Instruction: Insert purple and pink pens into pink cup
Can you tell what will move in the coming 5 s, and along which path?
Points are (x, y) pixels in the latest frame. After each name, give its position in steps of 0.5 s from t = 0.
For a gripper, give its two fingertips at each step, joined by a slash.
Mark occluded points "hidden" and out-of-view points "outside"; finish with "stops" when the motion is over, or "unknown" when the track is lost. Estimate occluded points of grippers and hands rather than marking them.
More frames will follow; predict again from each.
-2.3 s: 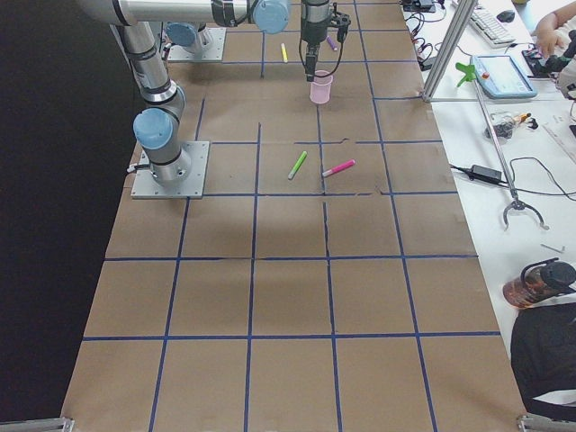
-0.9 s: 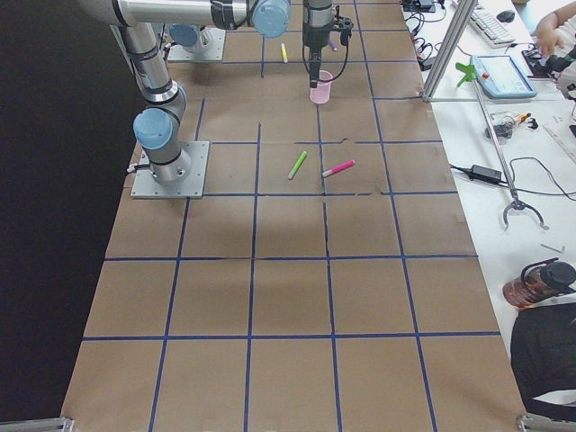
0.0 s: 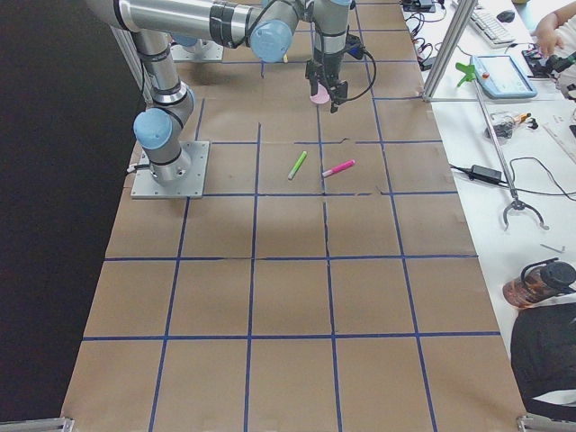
purple pen: hidden (331, 43) (331, 43) (331, 43) (331, 43) (331, 43) (326, 35) (319, 26) (312, 16) (312, 27) (314, 39)
robot's left gripper: (337, 20)/(320, 23) (341, 30)/(324, 33) (342, 39)/(326, 41) (341, 43)/(325, 46) (338, 45)/(327, 47) (334, 45)/(331, 46) (333, 32)/(329, 33) (323, 23)/(320, 23) (316, 23)/(312, 23) (314, 25)/(309, 26) (318, 34)/(313, 35)
robot's right gripper: (315, 96)/(333, 112) (321, 109)/(340, 125) (328, 128)/(343, 144) (329, 152)/(343, 169) (330, 160)/(344, 176) (335, 160)/(349, 175) (337, 158)/(352, 172) (338, 159)/(353, 173) (341, 165)/(348, 172) stops

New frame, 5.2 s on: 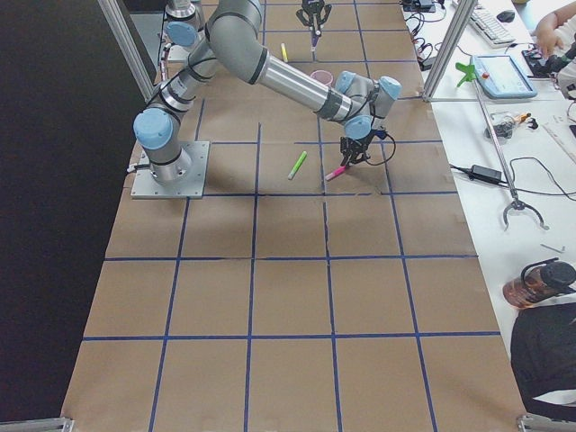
pink pen: (338, 171) (348, 149) (357, 127) (348, 106) (338, 84) (334, 78) (331, 73) (327, 65) (323, 57) stops
purple pen: (314, 44) (317, 66) (319, 88) stops
robot's left gripper: (320, 37)/(316, 38) (328, 49)/(324, 50) (334, 62)/(329, 63) (332, 69)/(328, 69) (332, 73)/(326, 74) (337, 62)/(321, 65) (325, 23)/(306, 24) outside outside outside outside
robot's right gripper: (343, 166)/(345, 169) (354, 152)/(357, 155) (362, 117)/(366, 119) (351, 88)/(356, 89) (336, 79)/(341, 79) (331, 78)/(336, 78) (328, 74)/(333, 74) (325, 63)/(329, 63) (323, 46)/(328, 46) (320, 40)/(324, 41) (320, 46)/(324, 46)

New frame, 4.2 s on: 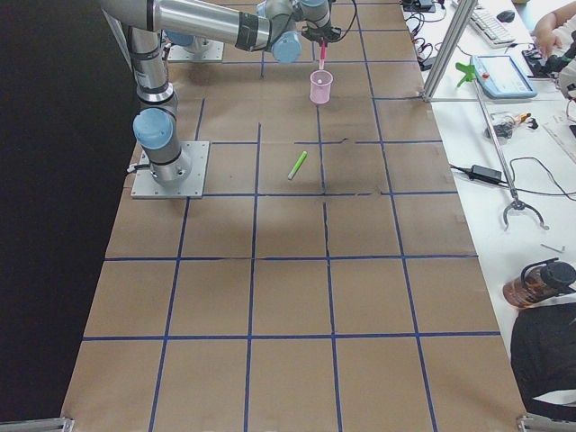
pink pen: (322, 54) (321, 56) (320, 59) (321, 67) (322, 75) (322, 80) stops
robot's right gripper: (322, 44)/(326, 44) (320, 40)/(324, 41) (319, 50)/(323, 51) (317, 61)/(321, 62) (313, 61)/(326, 65) (329, 40)/(349, 50) (335, 45)/(352, 60) (319, 61)/(326, 80) (291, 58)/(290, 78) (288, 62)/(287, 81) (295, 61)/(294, 79)

